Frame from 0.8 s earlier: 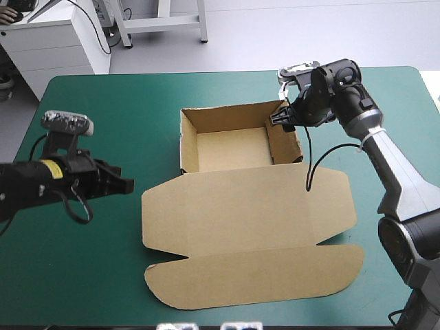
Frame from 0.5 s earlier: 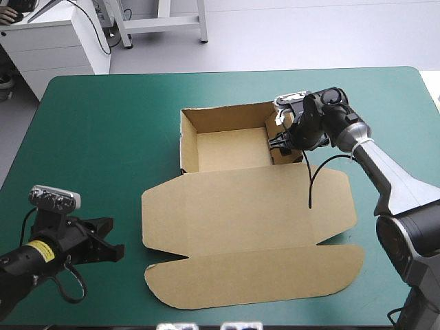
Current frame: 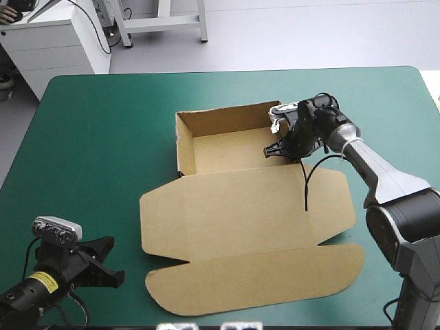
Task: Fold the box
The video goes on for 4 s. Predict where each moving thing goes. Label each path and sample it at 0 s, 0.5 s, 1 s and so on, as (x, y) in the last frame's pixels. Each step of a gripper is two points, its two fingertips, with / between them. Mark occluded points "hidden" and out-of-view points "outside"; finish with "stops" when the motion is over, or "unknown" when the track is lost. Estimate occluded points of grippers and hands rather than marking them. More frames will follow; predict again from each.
brown cardboard box with open lid: (247, 212) (305, 147) (348, 157) (364, 163) stops
left gripper: (113, 240)/(124, 276) (113, 237)/(124, 274) (114, 238)/(125, 275) (114, 237)/(125, 275) (114, 235)/(125, 275) (116, 236)/(126, 275) (120, 238)/(130, 276) (123, 241)/(133, 277) (126, 243)/(135, 278)
right gripper: (287, 154)/(293, 153) (353, 100)/(359, 98) (404, 113)/(410, 113) (420, 110)/(431, 112) (411, 95)/(432, 99) (395, 108)/(419, 107) (368, 165)/(386, 149) (340, 222)/(353, 192) (324, 257)/(333, 217)

